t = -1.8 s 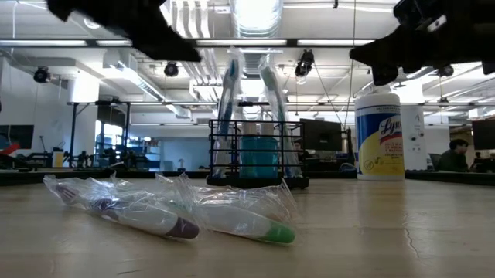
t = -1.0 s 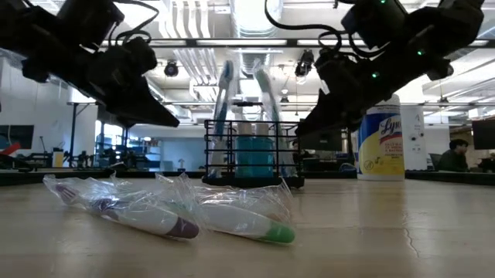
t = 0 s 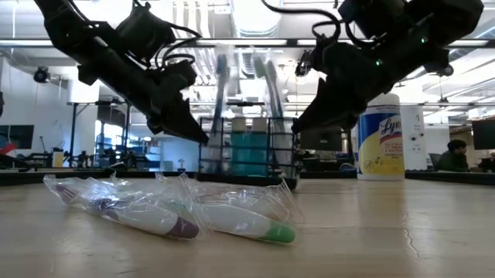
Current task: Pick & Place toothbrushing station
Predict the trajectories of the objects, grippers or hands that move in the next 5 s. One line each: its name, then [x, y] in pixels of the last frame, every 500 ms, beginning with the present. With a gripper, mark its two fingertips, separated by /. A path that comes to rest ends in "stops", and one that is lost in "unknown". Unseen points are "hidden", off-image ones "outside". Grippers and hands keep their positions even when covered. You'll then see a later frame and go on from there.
black wire caddy: [248, 152] [247, 150] [248, 150] [248, 151] [248, 152] [251, 152] [259, 153] [263, 153] stops
small blue mouthwash bottle: [240, 150] [238, 148] [238, 149] [237, 149] [237, 150] [240, 151] [247, 151] [250, 151] stops
small blue mouthwash bottle: [260, 150] [259, 148] [260, 149] [260, 149] [260, 150] [263, 151] [270, 151] stops
wrapped blue toothbrush: [218, 115] [219, 116] [217, 115] [217, 114] [217, 114] [220, 114] [229, 115] [232, 115] stops
wrapped pale green toothbrush: [275, 116] [275, 115] [274, 116] [274, 116] [273, 116] [277, 116] [286, 117] [290, 117] stops
robot's left gripper: [211, 137]/[211, 137] [208, 140]/[208, 140] [204, 140]/[204, 140] [205, 141]/[205, 141] [204, 135]/[204, 133] [195, 136]/[195, 132] [181, 113]/[180, 108] [182, 115]/[181, 111] [185, 116]/[183, 113] [139, 45]/[138, 45] [123, 43]/[123, 43]
robot's right gripper: [291, 128]/[291, 128] [291, 129]/[291, 129] [295, 134]/[295, 134] [296, 134]/[296, 134] [298, 135]/[298, 135] [298, 134]/[298, 134] [305, 130]/[305, 130] [317, 137]/[317, 137] [329, 130]/[329, 130] outside [400, 18]/[400, 18]

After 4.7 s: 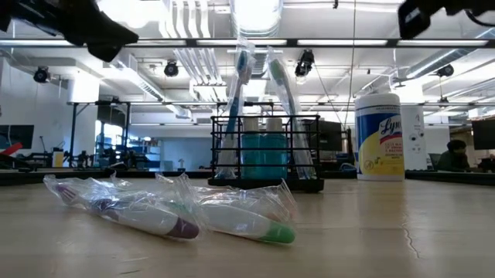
wrapped orange toothbrush: [210, 198] [210, 198] [210, 198] [210, 198] [210, 198] [210, 198] [210, 198] [217, 194] [251, 114] [302, 4] [333, 2]
robot's left gripper: [133, 35]/[133, 34] [119, 56]/[119, 56] [111, 72]/[110, 72] [111, 70]/[110, 70] [111, 61]/[111, 60] [111, 65]/[110, 64] [109, 75]/[108, 73] [109, 75]/[108, 74] [109, 72]/[109, 71] [105, 50]/[102, 47] [118, 4]/[115, 1]
robot's right gripper: outside [404, 27]/[404, 27] [396, 29]/[396, 30] outside [252, 67]/[252, 67] [206, 141]/[211, 142] [191, 196]/[220, 196] [205, 207]/[213, 207] [215, 106]/[216, 106] outside outside

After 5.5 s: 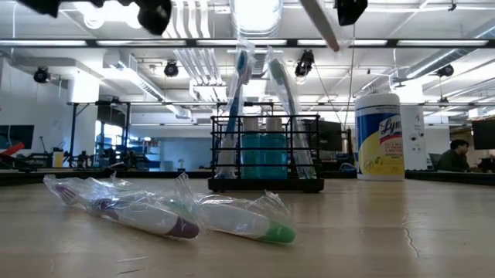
wrapped orange toothbrush: [312, 5] [308, 6] [309, 2] [312, 2] [309, 4] [295, 12] [298, 33] [306, 57] [308, 76] [308, 92] [309, 109]
robot's left gripper: outside outside outside outside outside outside outside [307, 22]/[307, 22] [313, 56]/[313, 56] [314, 78]/[315, 78] [309, 60]/[314, 53]

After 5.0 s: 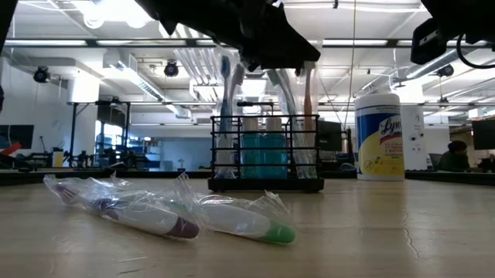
wrapped green and white toothbrush: [207, 215] [207, 215] [207, 215] [207, 215] [207, 215] [207, 215] [207, 215] [210, 211] [213, 206] [213, 183] [218, 129]
robot's left gripper: [309, 60]/[314, 53] outside outside [116, 17]/[115, 17] [111, 58]/[111, 58] [113, 55]/[112, 54] [112, 55]/[112, 54] [111, 53]/[110, 53] [108, 52]/[107, 51] stops
robot's right gripper: outside outside outside outside outside outside [231, 62]/[235, 66] [181, 182]/[218, 180] [216, 127]/[244, 131] [262, 225]/[281, 212] [285, 201]/[287, 201]

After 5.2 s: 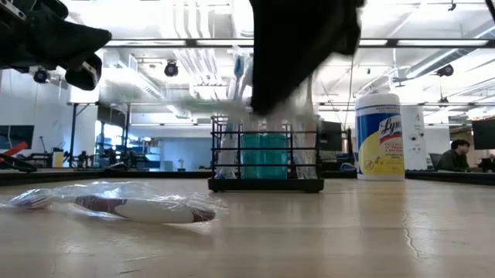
wrapped green and white toothbrush: [220, 107] hidden hidden hidden hidden [159, 2] [159, 3] [126, 4] [102, 5] [93, 6] [101, 4]
robot's left gripper: [109, 44]/[108, 43] [101, 29]/[86, 18] outside outside outside outside outside outside outside outside outside
robot's right gripper: [261, 115]/[262, 116] outside outside outside outside outside outside outside outside outside outside

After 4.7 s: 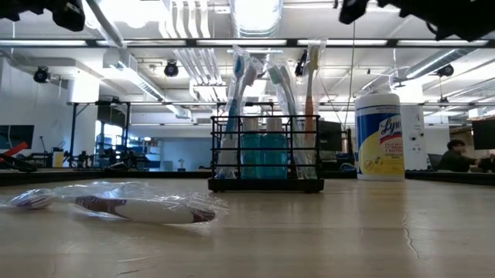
wrapped green and white toothbrush: [93, 5] [107, 2] [144, 15] [180, 28] [217, 40] [225, 73] [229, 97] [230, 115] stops
robot's left gripper: outside outside outside outside [224, 32]/[223, 31] [234, 56]/[233, 54] [238, 85]/[237, 84] [240, 103]/[237, 100] [234, 68]/[223, 52] [157, 23]/[146, 10] [133, 36]/[133, 36]
robot's right gripper: outside outside [380, 28]/[380, 28] [376, 17]/[376, 17] [376, 18]/[376, 18] [376, 20]/[376, 20] [376, 26]/[376, 26] [376, 26]/[376, 26] [376, 30]/[376, 30] [376, 31]/[376, 31] [374, 39]/[374, 39]

